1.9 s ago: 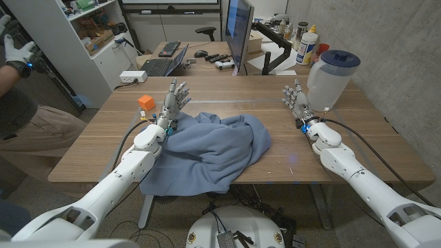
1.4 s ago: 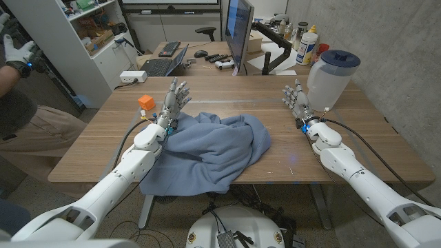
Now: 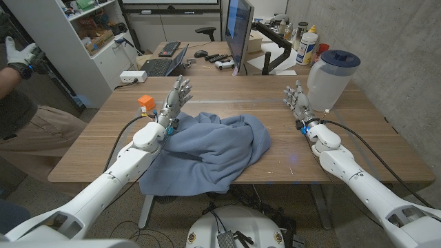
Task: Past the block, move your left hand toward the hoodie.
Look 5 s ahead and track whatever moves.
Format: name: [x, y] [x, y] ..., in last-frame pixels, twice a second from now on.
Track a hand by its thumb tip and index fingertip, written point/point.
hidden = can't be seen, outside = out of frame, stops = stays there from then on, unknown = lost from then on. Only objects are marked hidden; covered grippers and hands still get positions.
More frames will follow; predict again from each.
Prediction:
left robot hand: [181, 76]/[189, 80] [185, 75]/[192, 79] [188, 74]/[194, 79] [191, 75]/[196, 79] [194, 76]/[198, 80] [197, 77]/[199, 80] [201, 77]/[201, 79] [205, 77]/[203, 78] [210, 79]/[206, 79] [214, 81]/[209, 80] [218, 83]/[212, 83]

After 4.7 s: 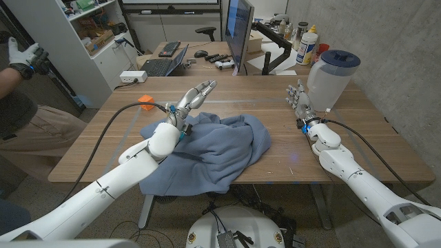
left robot hand: [216, 81]/[211, 81] [219, 85]/[213, 84] [224, 87]/[217, 85] [227, 89]/[221, 87] [231, 91]/[226, 88] [235, 94]/[232, 90] [239, 98]/[236, 92] [241, 101]/[237, 95] [242, 103]/[238, 97] [243, 106]/[240, 99] [244, 109]/[242, 102]

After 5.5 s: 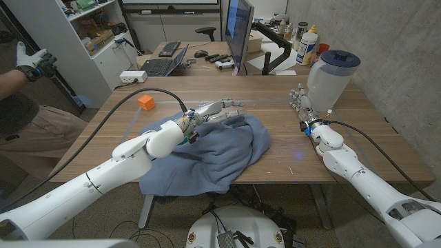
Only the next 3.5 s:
left robot hand: [245, 112]/[243, 105] [245, 113]/[243, 106] [244, 114]/[243, 107] [245, 116]/[245, 109] [246, 119]/[246, 112] stops

